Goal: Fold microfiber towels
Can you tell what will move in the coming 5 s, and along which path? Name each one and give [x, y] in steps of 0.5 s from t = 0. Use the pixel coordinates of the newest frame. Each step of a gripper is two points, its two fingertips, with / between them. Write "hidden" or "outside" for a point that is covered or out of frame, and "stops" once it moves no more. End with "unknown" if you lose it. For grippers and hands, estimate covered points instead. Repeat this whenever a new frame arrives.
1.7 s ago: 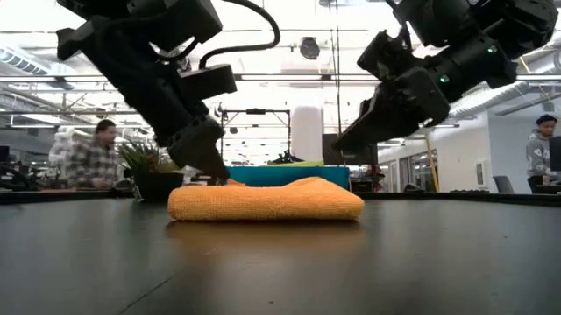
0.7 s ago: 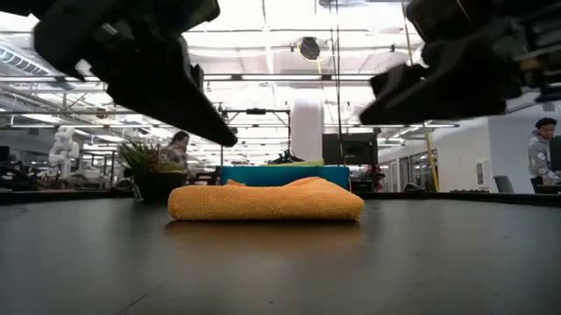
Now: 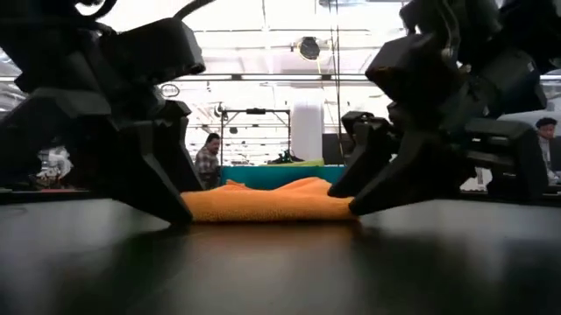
orange microfiber towel: [266, 200] [269, 200] [255, 192] [248, 183] [248, 181] [244, 172] [235, 137] [242, 112] [239, 103] [238, 95] [244, 93]
left gripper: [187, 220]/[202, 193] [207, 193]/[218, 174] [250, 144]/[254, 138] [309, 141]/[313, 136] [305, 165]/[298, 141] [298, 170]/[282, 133] [280, 100]/[267, 75] [272, 44]/[263, 28] [265, 31]/[257, 17] [260, 20]/[253, 8] [265, 17]/[258, 6]
right gripper: [352, 209]/[330, 192] [347, 211]/[340, 196] [329, 188]/[336, 173] [316, 165]/[323, 154] [316, 163]/[324, 149] [317, 165]/[322, 146] [317, 177]/[315, 148] [317, 176]/[324, 146] [329, 140]/[329, 123] [337, 110]/[332, 104] [325, 107]/[325, 101]

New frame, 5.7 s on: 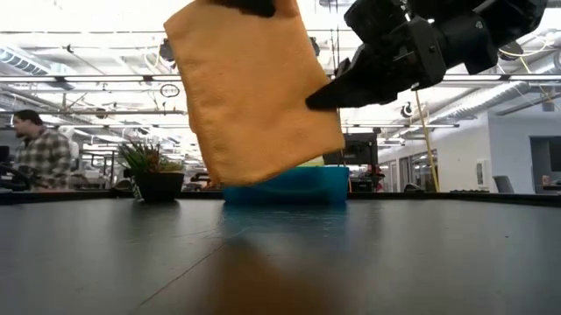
orange microfiber towel: [252, 89] [273, 81] [287, 105] [287, 119] [288, 132] [288, 146] [283, 159] stops
left gripper: [272, 14]/[265, 3] [258, 38]/[252, 31] [265, 82]/[258, 71] [264, 99]/[260, 84] [264, 115]/[263, 98] [264, 132]/[266, 111] [251, 155]/[261, 128] [258, 150]/[262, 122] [260, 136]/[260, 102] [247, 71]/[245, 60] [175, 25]/[174, 21]
right gripper: [308, 103]/[314, 97] [320, 67]/[324, 64] [320, 83]/[323, 80] [319, 100]/[323, 97] [318, 118]/[322, 113] [317, 135]/[321, 130] [310, 157]/[315, 154] [315, 148]/[318, 146] [308, 136]/[311, 133] [328, 88]/[332, 85] [389, 37]/[391, 33]

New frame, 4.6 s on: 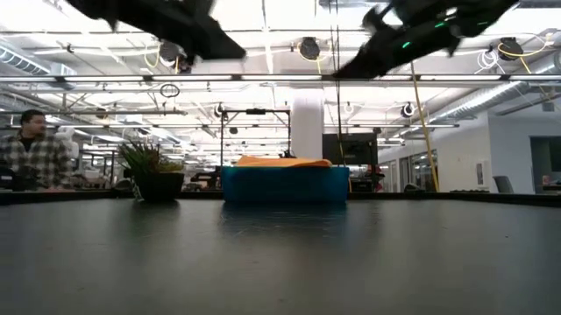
left gripper: [244, 55]/[242, 51] [168, 27]/[166, 23] [136, 44]/[135, 40] [131, 74]/[130, 69] [124, 80]/[124, 75] [120, 84]/[119, 79] [115, 88]/[114, 83] [98, 97]/[103, 67] [98, 95]/[102, 64] [97, 103]/[104, 68] [97, 104]/[104, 68]
right gripper: [334, 76]/[337, 73] [396, 38]/[397, 34] [421, 46]/[423, 43] [421, 67]/[422, 63] [424, 89]/[426, 86] [423, 89]/[425, 85] [425, 86]/[427, 82] [422, 101]/[424, 98] stops

